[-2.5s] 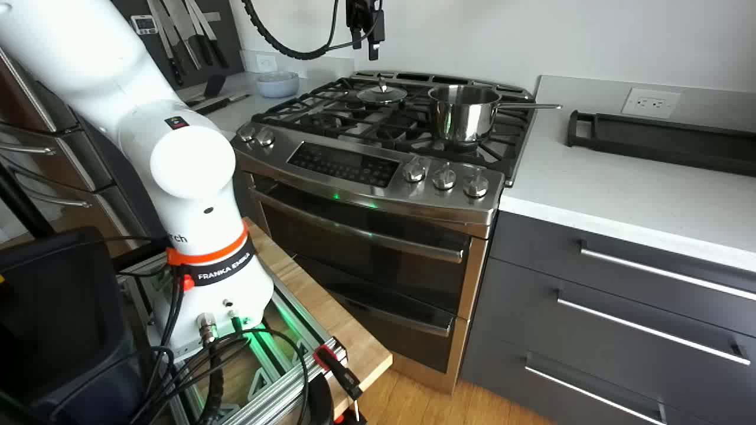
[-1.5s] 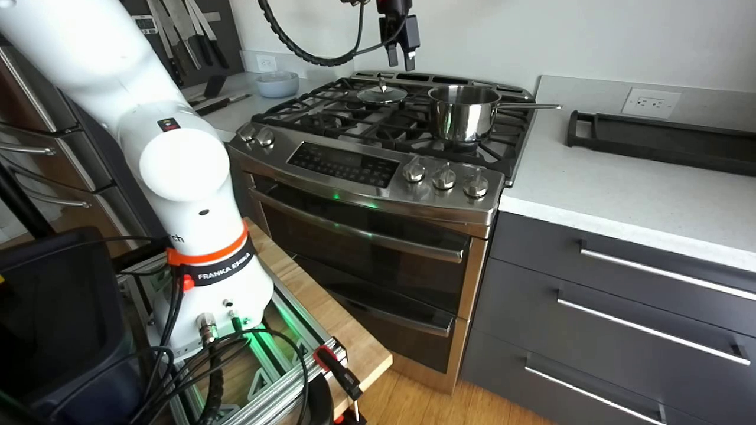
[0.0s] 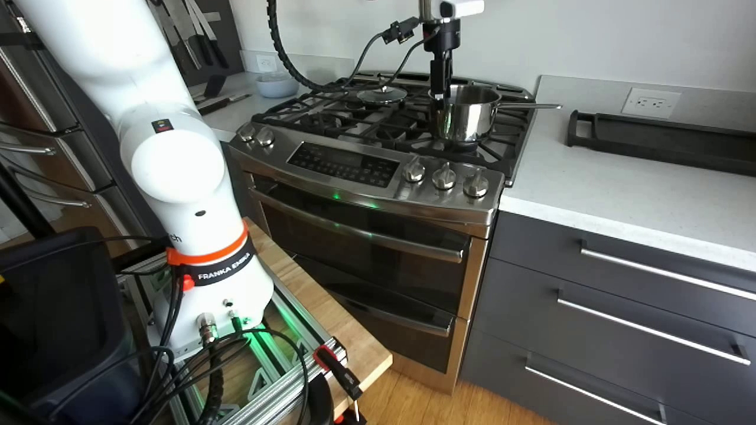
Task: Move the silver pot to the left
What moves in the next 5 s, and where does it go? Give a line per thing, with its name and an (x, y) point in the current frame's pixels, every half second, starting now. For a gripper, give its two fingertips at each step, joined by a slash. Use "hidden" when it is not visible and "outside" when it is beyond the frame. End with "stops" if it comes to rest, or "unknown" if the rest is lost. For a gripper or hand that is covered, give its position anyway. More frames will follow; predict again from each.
silver pot: (465, 113) (465, 113) (459, 112) (450, 110) (430, 106) (411, 103) (396, 102) (386, 101) (377, 101) (363, 100) (349, 99)
gripper: (441, 110)/(446, 99) (439, 120)/(443, 113) (442, 121)/(442, 120) (441, 121)/(442, 120) (424, 114)/(424, 113) (400, 108)/(400, 107) (378, 107)/(379, 106) (376, 106)/(377, 106) (368, 104)/(368, 104) (349, 102)/(350, 102) (330, 101)/(331, 101)

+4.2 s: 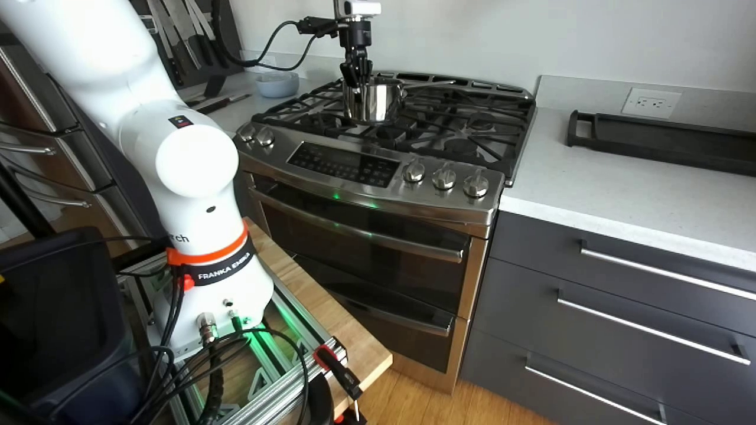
silver pot: (373, 100) (356, 99) (346, 99) (339, 98) (331, 98) (322, 96) (320, 96) (319, 94) stops
gripper: (360, 103)/(361, 103) (341, 102)/(342, 102) (328, 101)/(329, 101) (327, 101)/(328, 101) (313, 98)/(314, 98) (305, 99)/(306, 98) (302, 99)/(303, 98) (298, 97)/(299, 97) (296, 96)/(297, 96) (289, 99)/(300, 96) (296, 81)/(314, 75)

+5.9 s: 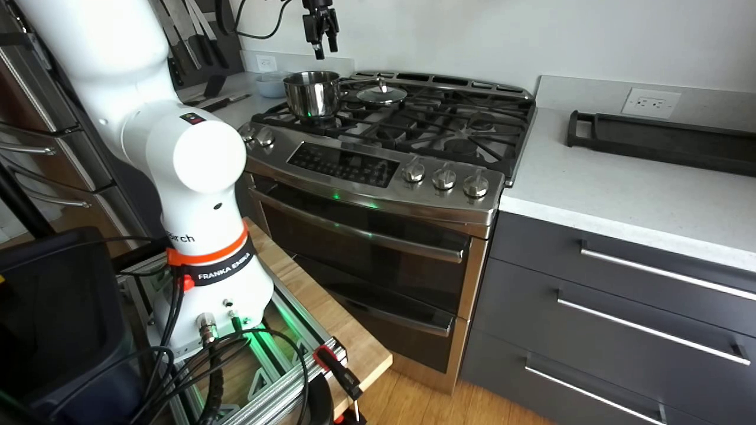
gripper: (323, 59)/(335, 52) (350, 57)/(355, 48) (375, 62)/(367, 54) (381, 62)/(366, 57) (382, 61)/(364, 56) (389, 66)/(365, 64) (390, 68)/(365, 67) (391, 76)/(365, 77) (392, 82)/(370, 84) (386, 84)/(380, 85) (386, 82)/(382, 82)

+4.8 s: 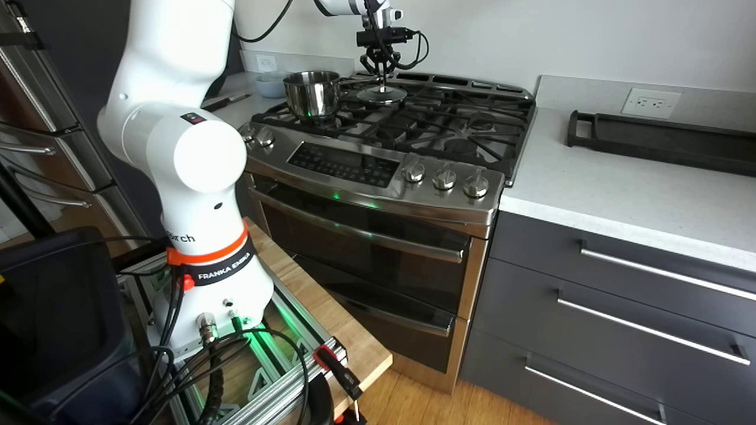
silver pot lid: (382, 93) (380, 71) (371, 50) (347, 36) (326, 40) (319, 44) (310, 40) (310, 45) (314, 54) (313, 60) (313, 66)
gripper: (385, 84)/(381, 84) (386, 67)/(382, 67) (375, 37)/(371, 38) (350, 23)/(346, 24) (327, 28)/(323, 28) (322, 34)/(317, 34) (315, 31)/(310, 31) (309, 31)/(305, 31) (317, 42)/(312, 43) (318, 48)/(313, 49) (316, 54)/(312, 55)

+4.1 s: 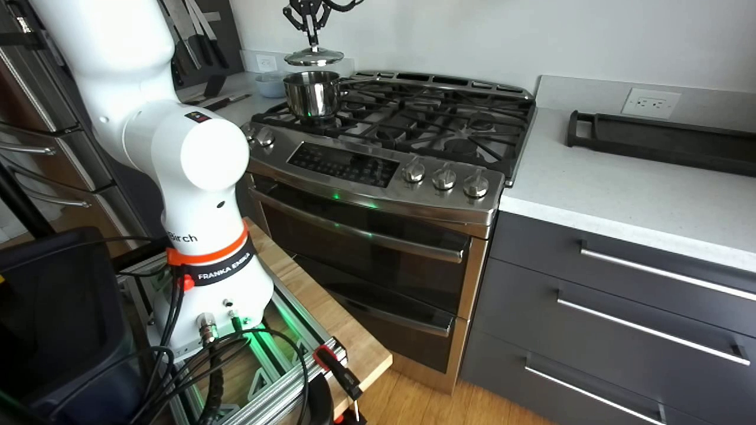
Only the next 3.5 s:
silver pot lid: (314, 56) (313, 61) (312, 67) (312, 71) stops
gripper: (318, 44)/(313, 45) (318, 49)/(313, 49) (316, 55)/(311, 55) (315, 59)/(311, 60) (315, 60)/(310, 61) (313, 61)/(309, 62) (314, 61)/(305, 62) (321, 35)/(295, 40)

